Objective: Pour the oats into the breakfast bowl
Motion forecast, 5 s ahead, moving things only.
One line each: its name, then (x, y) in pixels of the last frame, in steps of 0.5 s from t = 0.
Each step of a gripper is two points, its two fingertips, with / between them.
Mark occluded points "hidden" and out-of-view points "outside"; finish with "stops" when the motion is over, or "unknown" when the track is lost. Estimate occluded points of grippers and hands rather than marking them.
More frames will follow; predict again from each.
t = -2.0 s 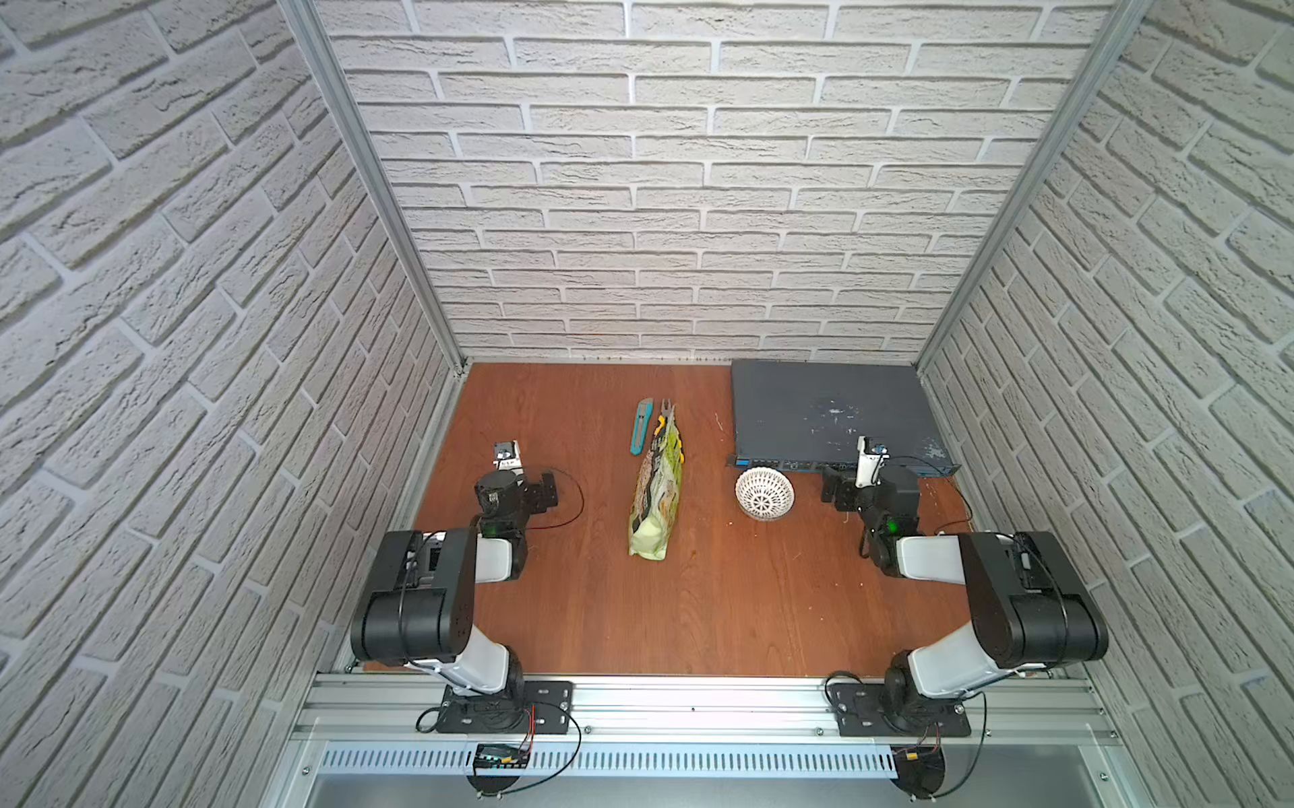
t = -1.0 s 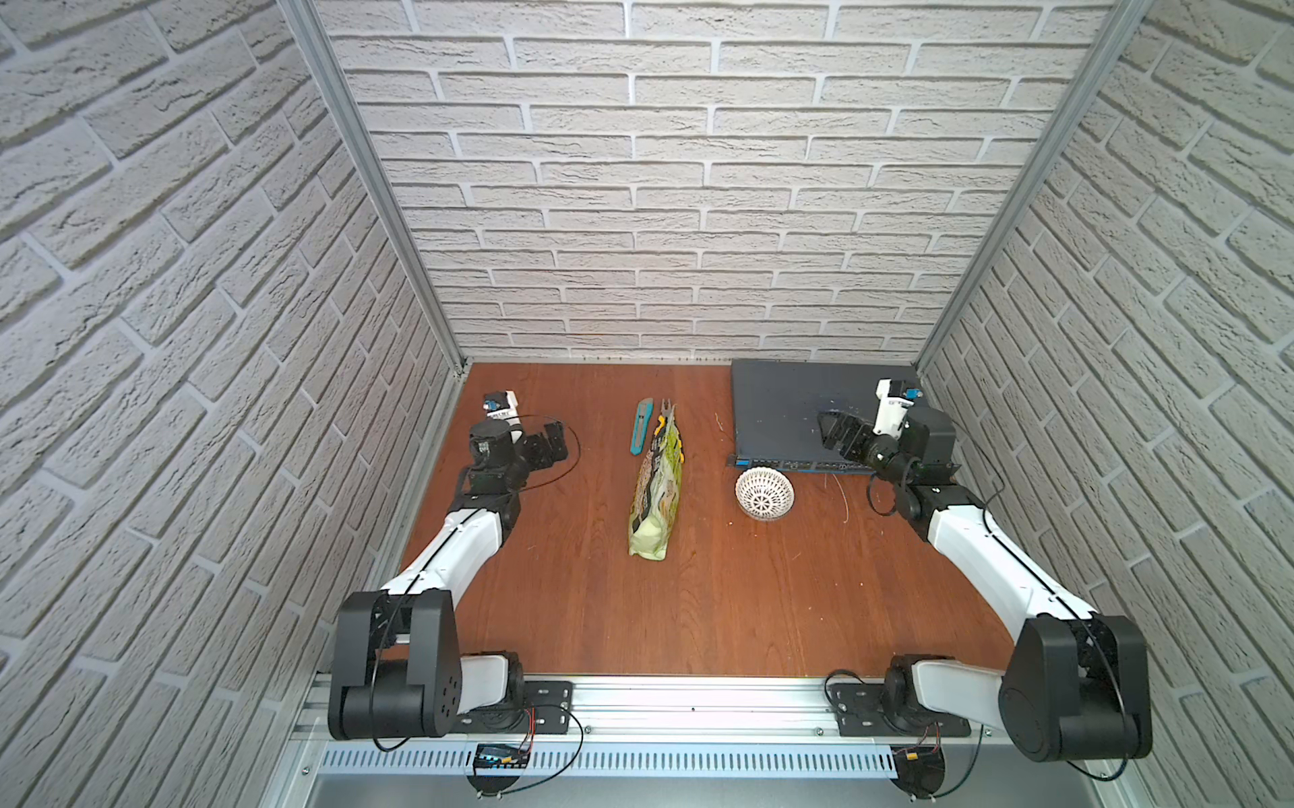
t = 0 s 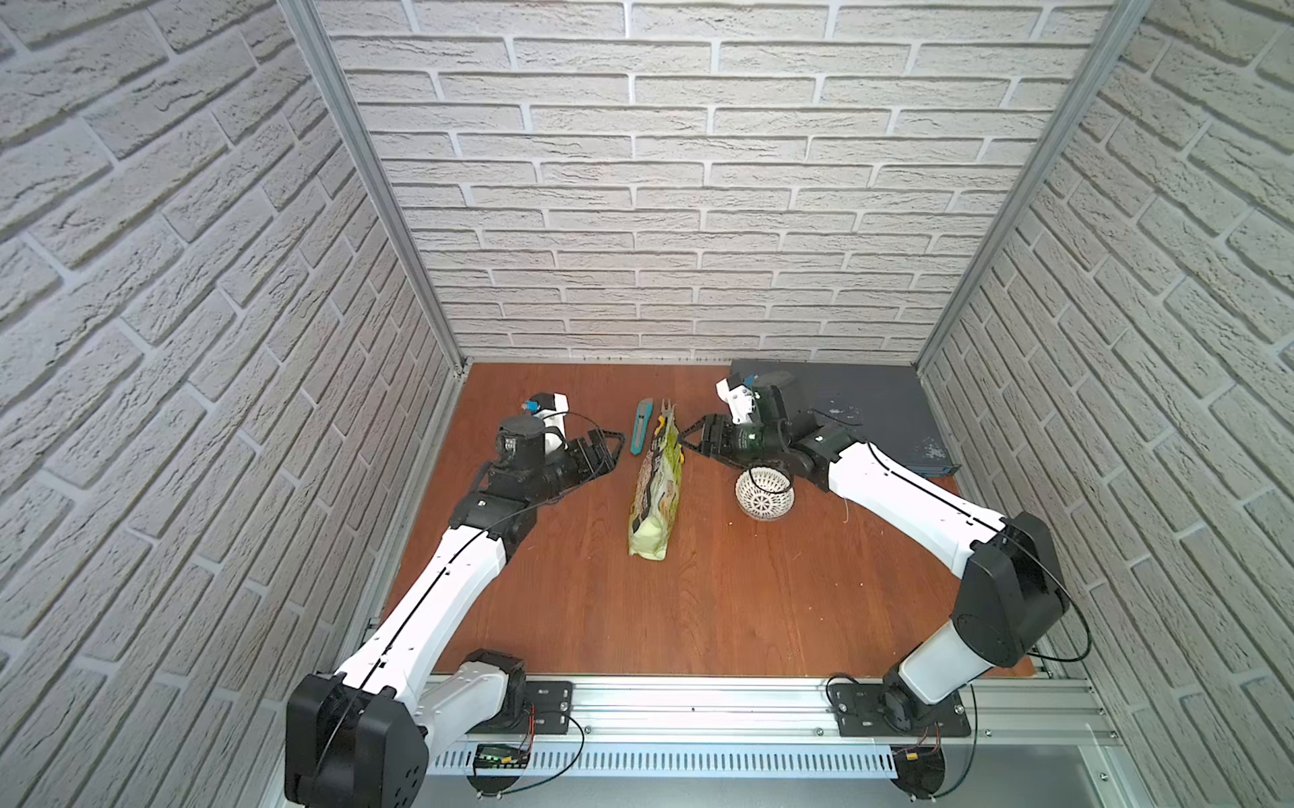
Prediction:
robot's left gripper: (593, 451)/(624, 439) (639, 447)/(662, 437) (653, 451)/(666, 445) (661, 445)/(662, 445) (661, 446)/(662, 445) (660, 447)/(661, 447) (663, 449)/(663, 449) (668, 452)/(671, 451) stops
robot's right gripper: (679, 439)/(698, 448) (680, 444)/(698, 453) (680, 445)/(699, 454) (676, 446)/(694, 455) (662, 440)/(678, 450) (668, 447)/(668, 447) (678, 450)/(678, 450) (676, 452)/(677, 452) (678, 455)/(679, 455) (677, 445)/(688, 447) (674, 444)/(685, 446)

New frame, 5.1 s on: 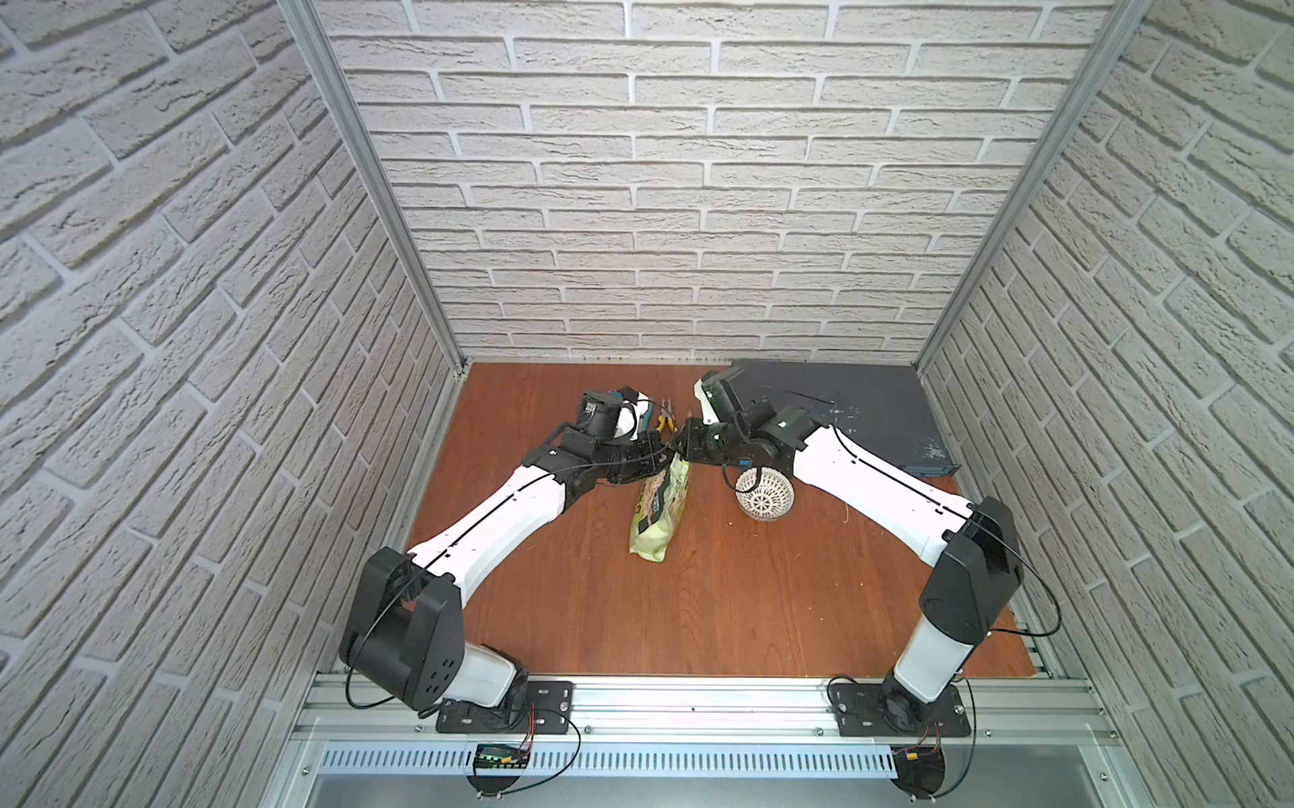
robot's left gripper: (677, 454)/(677, 454) (676, 454)/(676, 454) (675, 455)/(675, 455) (666, 449)/(666, 449) (645, 439)/(646, 439) (634, 454)/(635, 454) (634, 465)/(634, 465) (628, 462)/(650, 460) (654, 450)/(670, 450) (647, 448)/(648, 448) (631, 469)/(632, 469)
robot's right gripper: (675, 445)/(685, 447) (680, 450)/(689, 451) (676, 452)/(684, 453) (680, 447)/(680, 447) (710, 456)/(711, 456) (722, 443)/(723, 443) (707, 452)/(731, 446) (696, 511)/(737, 491) (683, 537)/(715, 519) (705, 512)/(706, 511) (703, 528)/(737, 504)

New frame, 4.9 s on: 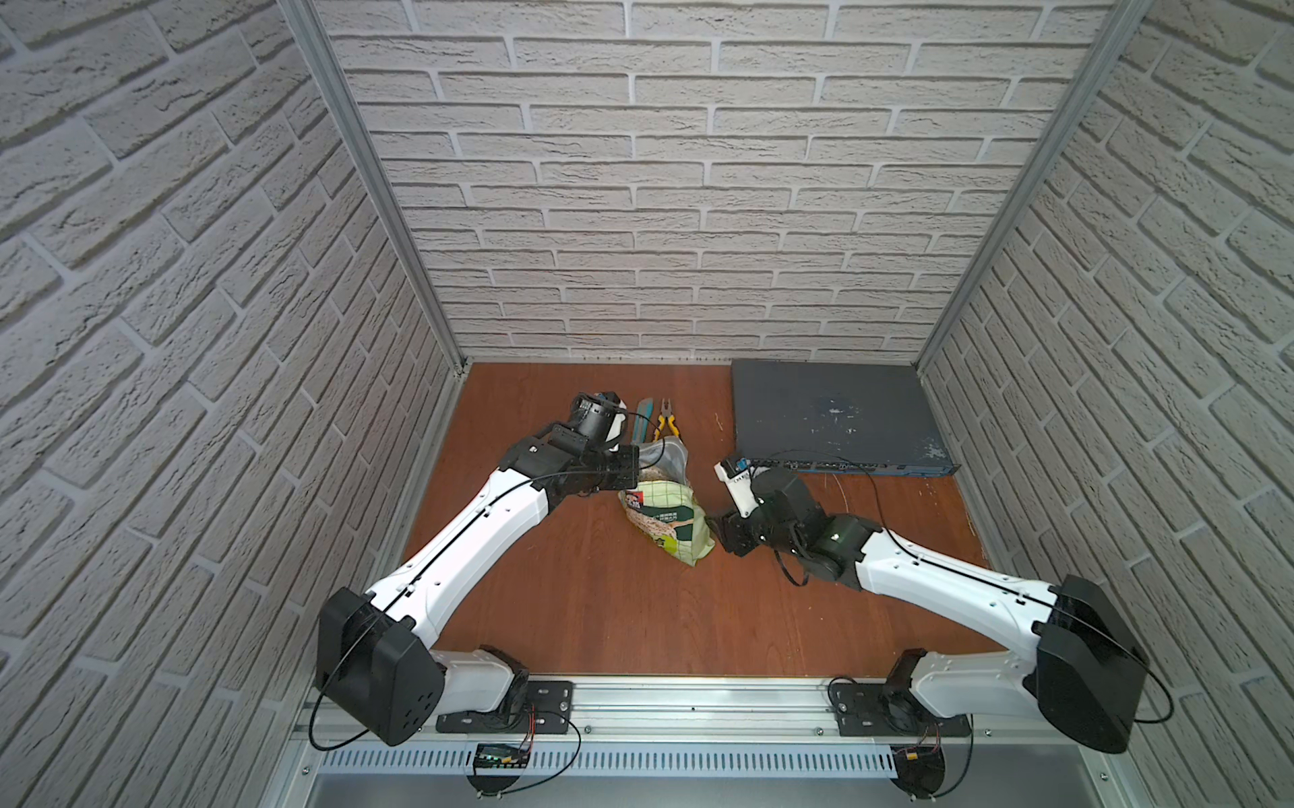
green oats bag: (667, 503) (660, 507) (656, 507) (649, 501) (653, 499) (657, 497) (751, 435) (822, 432) (827, 441) (819, 449) (795, 459)
white patterned bowl: hidden (764, 493) (764, 493) (764, 493) (764, 493) (764, 493) (764, 493) (764, 493) (764, 493) (752, 496) (698, 518)
robot's left gripper: (633, 467)/(634, 467) (629, 470)/(630, 470) (624, 474)/(625, 474) (610, 481)/(611, 481) (596, 491)/(601, 490) (570, 464)/(606, 462) (603, 490)/(638, 481) (697, 484)/(724, 476) (734, 487)/(750, 485) (730, 489)/(732, 489) (671, 515)/(673, 515)
robot's right gripper: (707, 518)/(729, 504) (676, 554)/(708, 522) (659, 552)/(689, 528) (662, 533)/(669, 527) (663, 536)/(672, 528) (679, 528)/(688, 521) (767, 464)/(779, 461) (836, 480)/(851, 479) (843, 491)/(859, 489) (845, 499)/(861, 496) (831, 507)/(845, 502)

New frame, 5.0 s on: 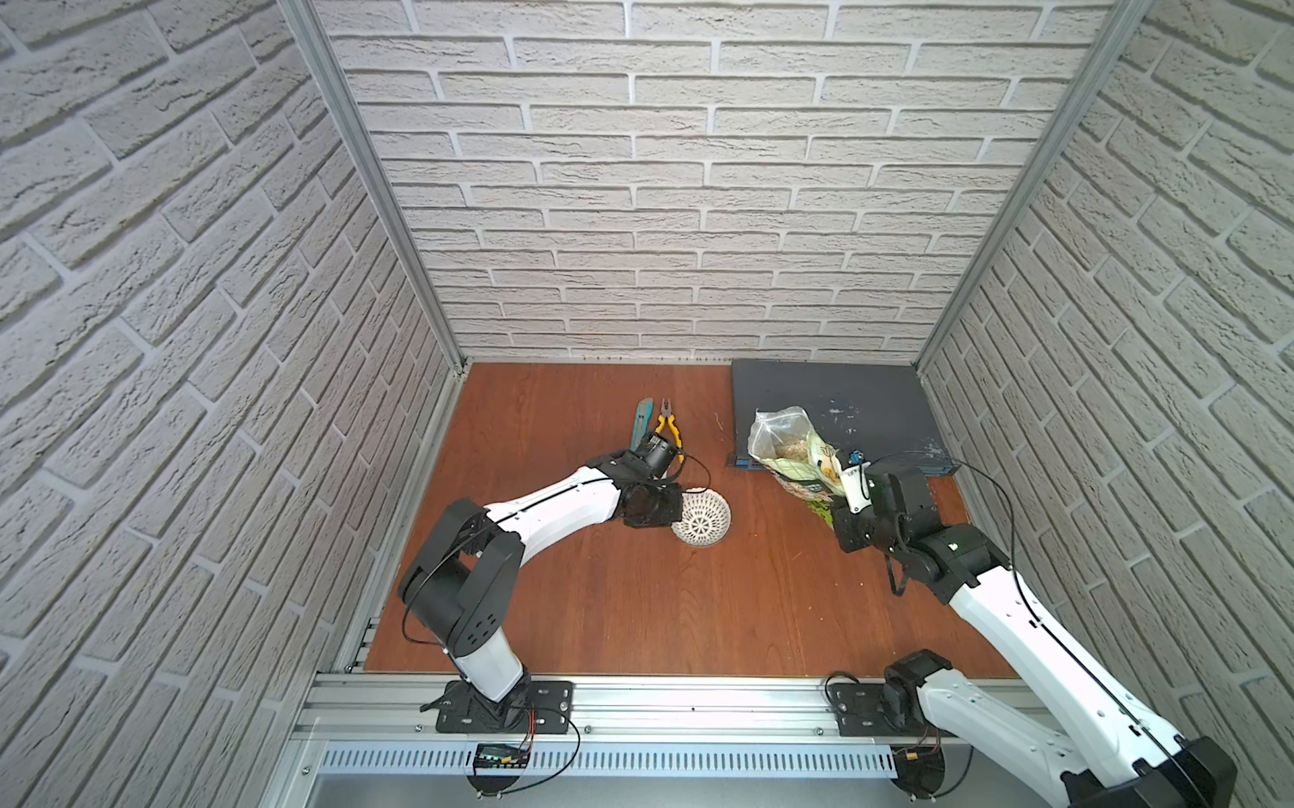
green oats bag: (797, 459) (767, 470) (738, 481) stops
white patterned bowl: (700, 517) (677, 533) stops
robot's left gripper: (676, 511)/(678, 511) (649, 530)/(654, 529) (613, 514)/(638, 508) (541, 501)/(579, 479) (525, 510)/(566, 482) stops
robot's right gripper: (832, 507)/(847, 502) (817, 508)/(831, 500) (801, 502)/(812, 490) (782, 494)/(788, 481) (780, 489)/(784, 475) (775, 482)/(777, 469) (772, 479)/(774, 465) stops

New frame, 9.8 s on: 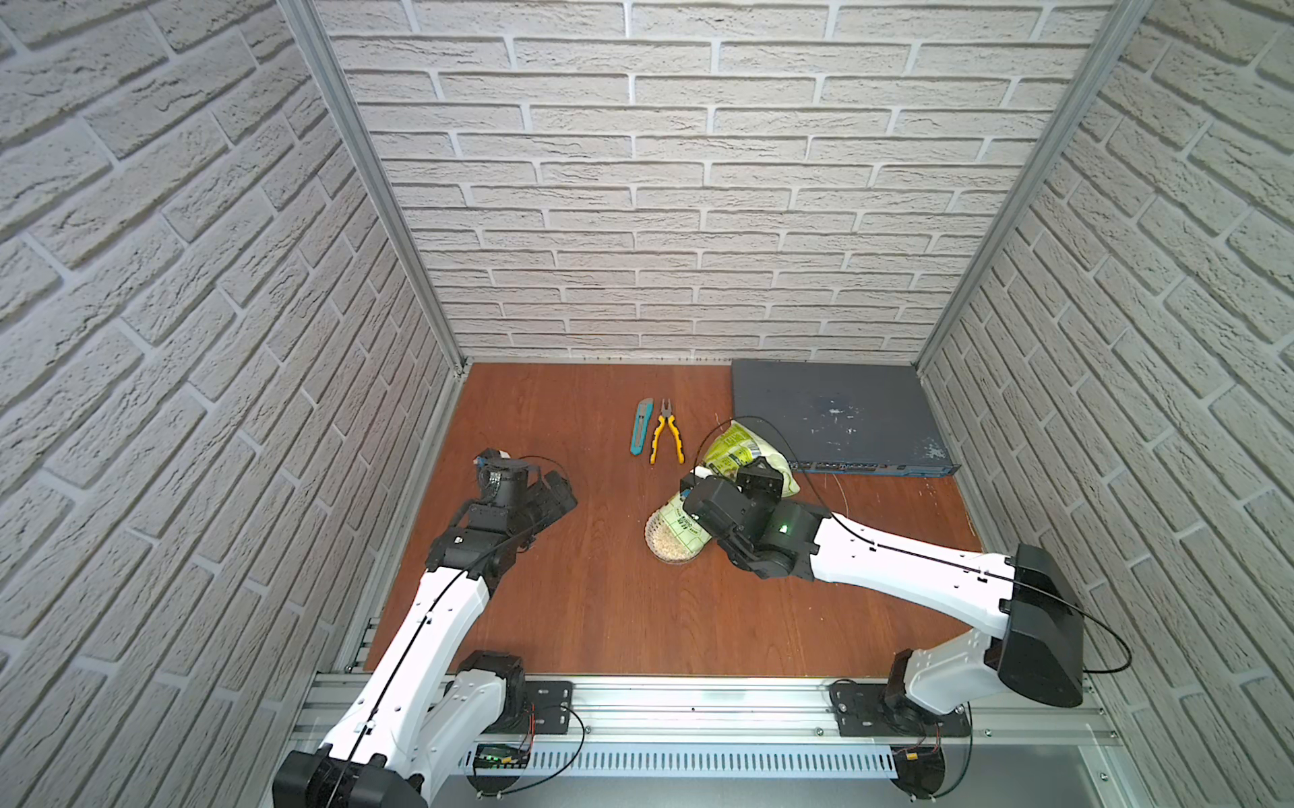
green oats bag: (728, 485) (730, 486) (730, 500) (738, 495) (736, 487) (734, 491) (742, 495) (768, 526) (788, 553) (772, 545) (744, 555)
robot's left gripper: (528, 512)/(568, 483) (527, 512)/(567, 483) (531, 511)/(570, 483) (533, 510)/(573, 483) (540, 495)/(580, 471) (544, 473)/(583, 454) (552, 450)/(593, 437) (634, 438)/(664, 463) (704, 468)/(715, 516) (729, 497)/(730, 519) (714, 524)/(714, 525)
robot's right gripper: (761, 471)/(763, 458) (772, 477)/(776, 464) (788, 495)/(797, 482) (783, 513)/(794, 506) (753, 516)/(762, 513) (747, 502)/(770, 489) (767, 485)/(768, 485) (810, 486)/(811, 485) (804, 522)/(804, 521) (785, 517)/(785, 516) (776, 524)/(777, 523)

